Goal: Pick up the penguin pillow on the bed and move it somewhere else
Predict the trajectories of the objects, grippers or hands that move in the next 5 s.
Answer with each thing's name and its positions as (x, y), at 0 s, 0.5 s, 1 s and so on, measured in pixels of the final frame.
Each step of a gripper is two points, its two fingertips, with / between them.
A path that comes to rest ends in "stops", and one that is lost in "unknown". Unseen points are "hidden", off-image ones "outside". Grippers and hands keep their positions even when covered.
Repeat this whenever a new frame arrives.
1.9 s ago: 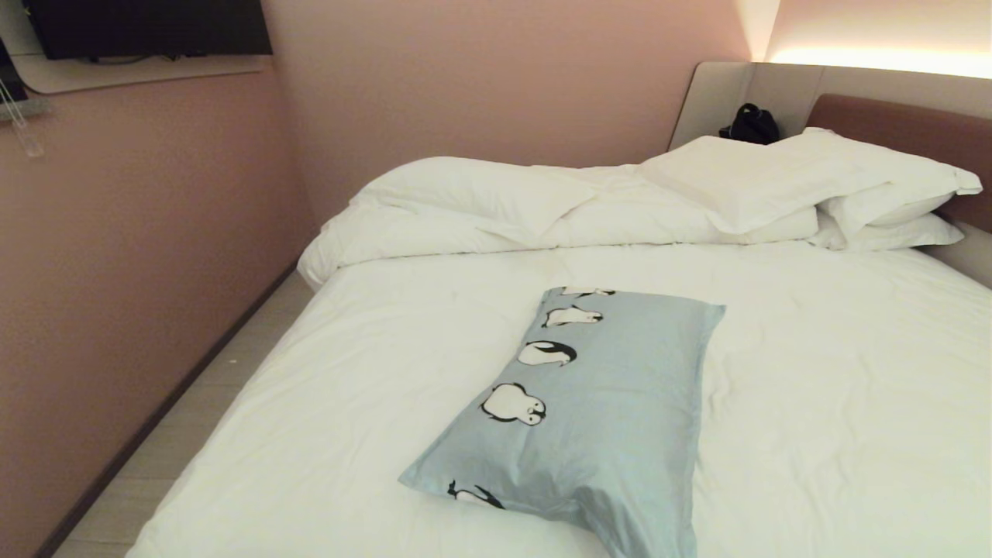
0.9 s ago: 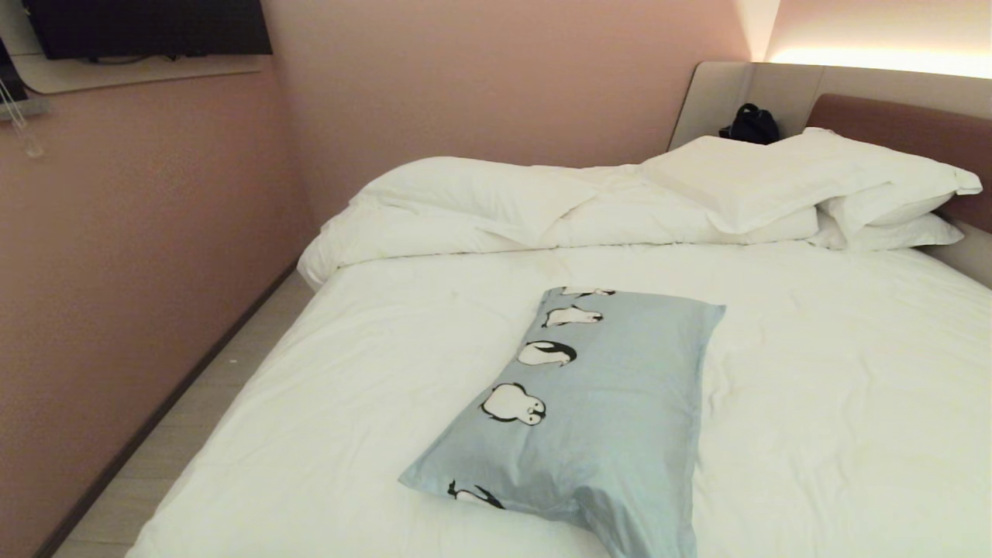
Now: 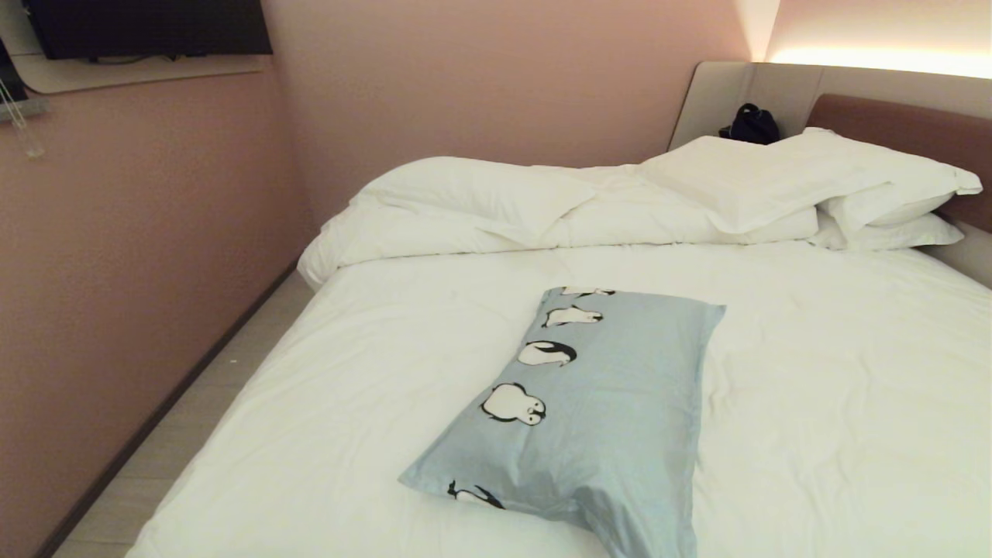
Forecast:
robot's right gripper: outside outside outside (893, 479)/(893, 479) (774, 442)/(775, 442) (723, 385)/(750, 402) (702, 392)/(743, 417) (687, 395)/(726, 423) (672, 381)/(708, 412) (655, 378)/(693, 412) (641, 398)/(685, 431)

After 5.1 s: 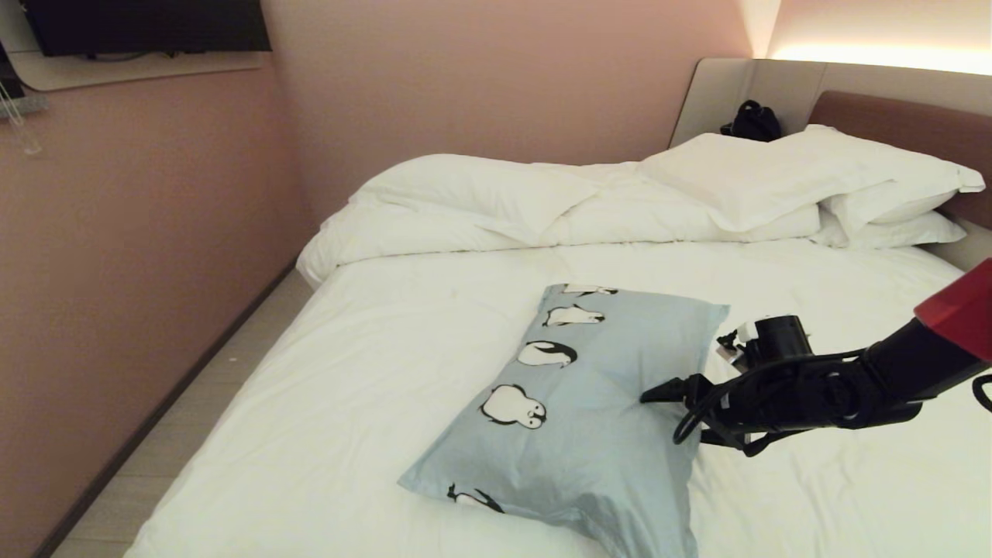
blue penguin pillow: (587, 411) (584, 408) (580, 408) (586, 409) (609, 404) (651, 382) (690, 419) (720, 442) (725, 422) (735, 420) (756, 394)
robot's right gripper: (639, 395)/(683, 428) (628, 385)/(672, 418) (611, 387)/(652, 415) (629, 397)/(640, 404) (646, 361)/(647, 362) (670, 298)/(672, 299) (686, 308)/(687, 309) (694, 315)/(695, 315) (696, 307)/(698, 308) (709, 310)/(711, 310) (744, 298)/(746, 298)

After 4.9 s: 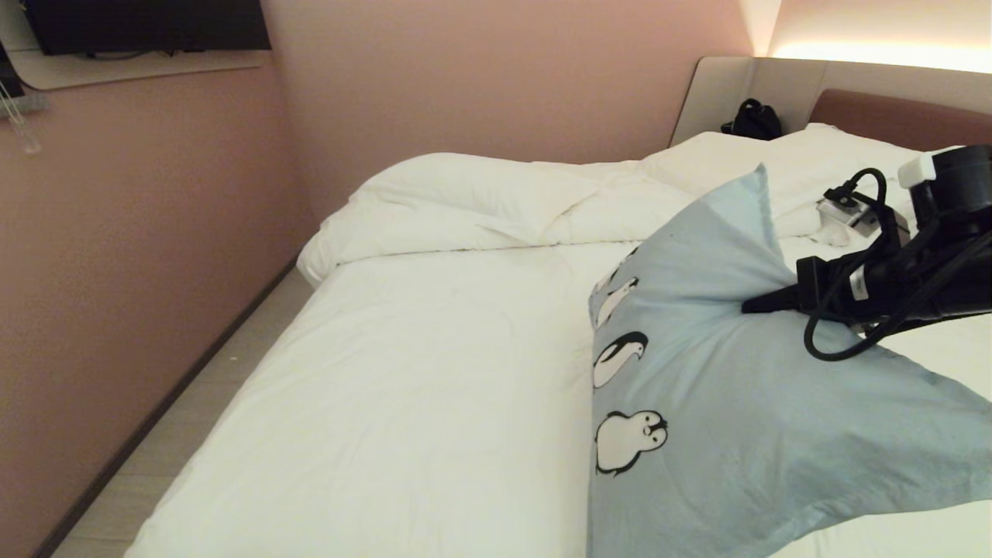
blue penguin pillow: (753, 401) (761, 376) (753, 397) (774, 405) (784, 400) (804, 379) (815, 375) (817, 375) (817, 374) (823, 356) (828, 339)
robot's right gripper: (738, 302)/(740, 302) (756, 288)/(758, 288) (746, 306)/(747, 307) (759, 316)/(760, 316) (771, 314)/(772, 314) (806, 302)/(807, 302) (823, 298)/(824, 299) (827, 298)/(828, 299) (830, 295)/(831, 296) stops

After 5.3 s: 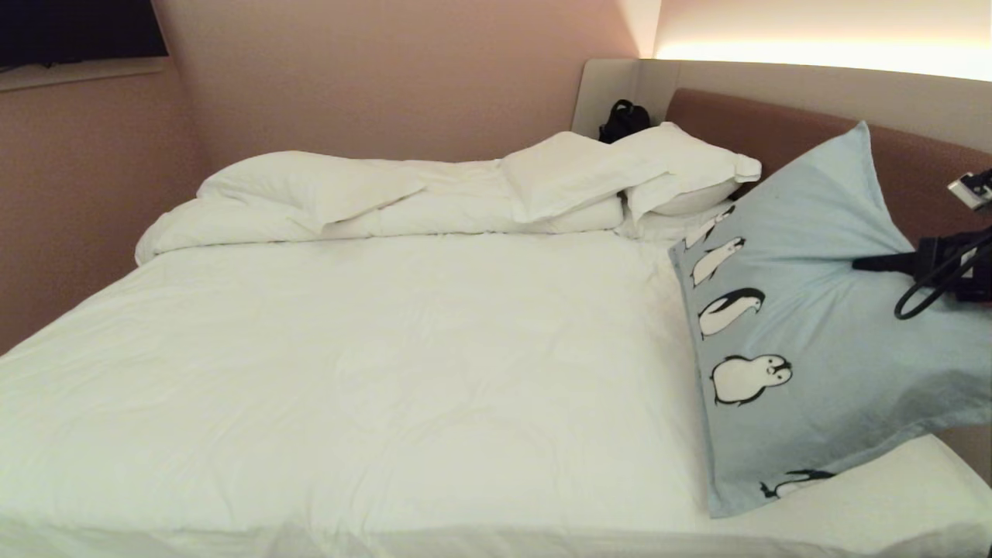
blue penguin pillow: (832, 327) (851, 312) (882, 332) (885, 338) (861, 344) (837, 349) (819, 352) (814, 346) (800, 351) (792, 352) (791, 354)
robot's right gripper: (854, 254)/(855, 254) (867, 252)/(869, 252) (920, 290)/(921, 290) (898, 291)/(899, 291) (869, 265)/(870, 265) (845, 274)/(845, 275) (839, 274)/(839, 275) (830, 276)/(831, 276) (810, 285)/(810, 285) (802, 285)/(811, 288) (857, 237)/(873, 244)

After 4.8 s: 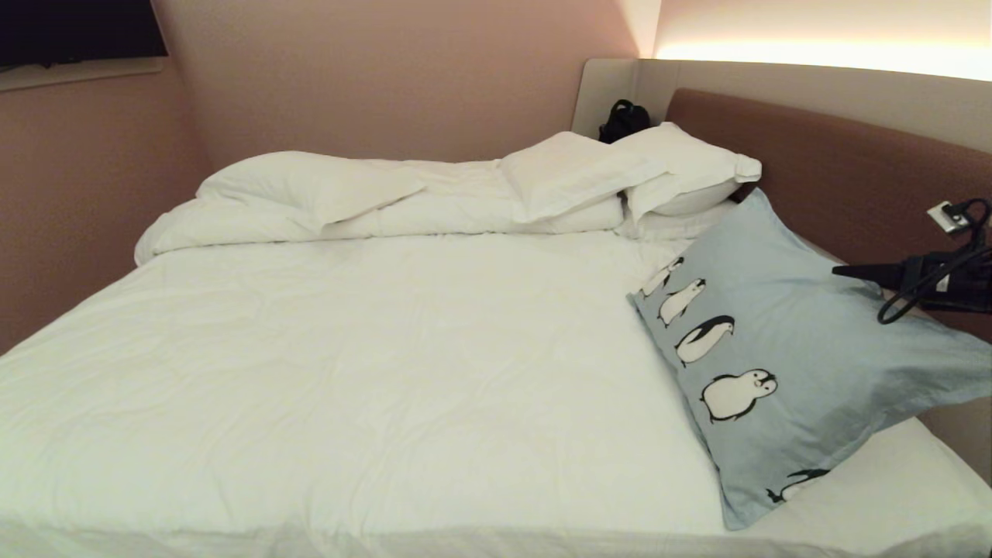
blue penguin pillow: (789, 349) (794, 361) (799, 373) stops
robot's right gripper: (829, 261)/(842, 266) (885, 207)/(904, 218) (909, 221)/(928, 243) (927, 228)/(933, 235) (819, 231)/(819, 231) (865, 252)/(865, 252) (937, 327)/(938, 327) outside outside outside outside

